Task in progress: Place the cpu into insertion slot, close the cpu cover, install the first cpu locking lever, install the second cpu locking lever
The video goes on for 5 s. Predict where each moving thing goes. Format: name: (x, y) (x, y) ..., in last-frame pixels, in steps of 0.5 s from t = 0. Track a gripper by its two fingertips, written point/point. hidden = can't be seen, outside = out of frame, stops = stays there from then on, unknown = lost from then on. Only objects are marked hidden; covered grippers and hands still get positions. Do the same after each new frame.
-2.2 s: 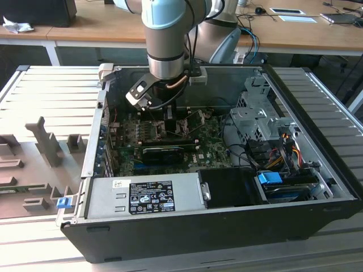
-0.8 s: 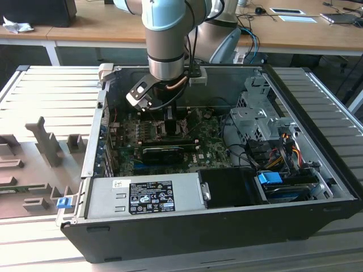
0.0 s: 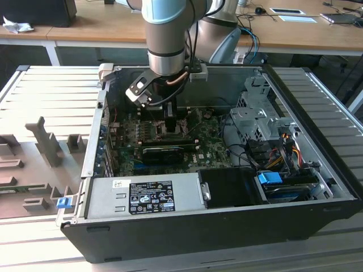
gripper: (172, 137)/(171, 125) (172, 134)/(171, 129) (172, 130)/(172, 130) (172, 129)/(172, 128) (173, 128)/(172, 128) (175, 128)/(175, 128) (175, 125)/(175, 125) (175, 125)/(175, 125) (175, 124)/(175, 123) (175, 121)/(175, 121) (176, 120)/(175, 120)

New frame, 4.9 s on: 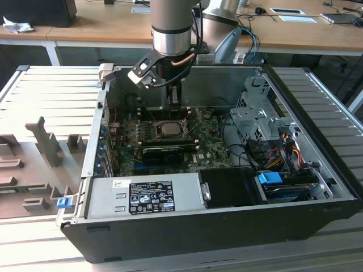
gripper: (175, 121)/(175, 120) (176, 120)/(176, 120) (177, 119)/(177, 119) (177, 117)/(177, 117) (177, 117)/(177, 117) (178, 116)/(178, 116) (178, 116)/(178, 116) stops

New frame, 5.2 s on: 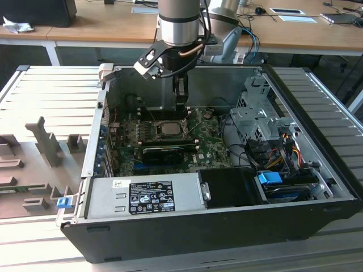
gripper: (181, 115)/(181, 115) (181, 114)/(181, 114) (182, 112)/(182, 112) (185, 111)/(185, 111) (191, 111)/(191, 111) (197, 110)/(197, 110) (198, 111)/(197, 111) (199, 111)/(199, 111) (208, 113)/(208, 113) (212, 116)/(212, 116) (211, 119)/(211, 118)

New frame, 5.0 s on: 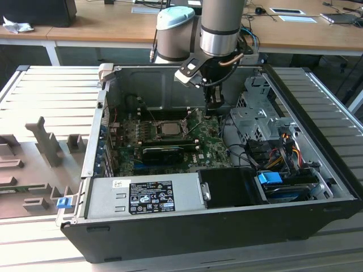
gripper: (211, 119)/(211, 118) (207, 119)/(207, 119) (204, 120)/(204, 119) (203, 120)/(203, 119) (202, 120)/(202, 120) (202, 120)/(202, 120) (201, 120)/(201, 120) stops

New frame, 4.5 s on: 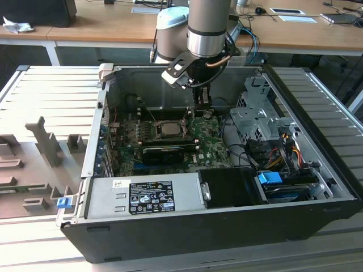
metal CPU socket cover: (188, 119) (187, 119) (186, 119) (186, 119) (185, 119) (184, 119) (178, 123) (171, 129) stops
gripper: (200, 120)/(200, 120) (199, 120)/(199, 120) (198, 120)/(198, 120) (197, 120)/(197, 120) (195, 120)/(195, 120) (193, 120)/(193, 120) (191, 120)/(191, 120) (186, 123)/(186, 123) (183, 125)/(183, 125) stops

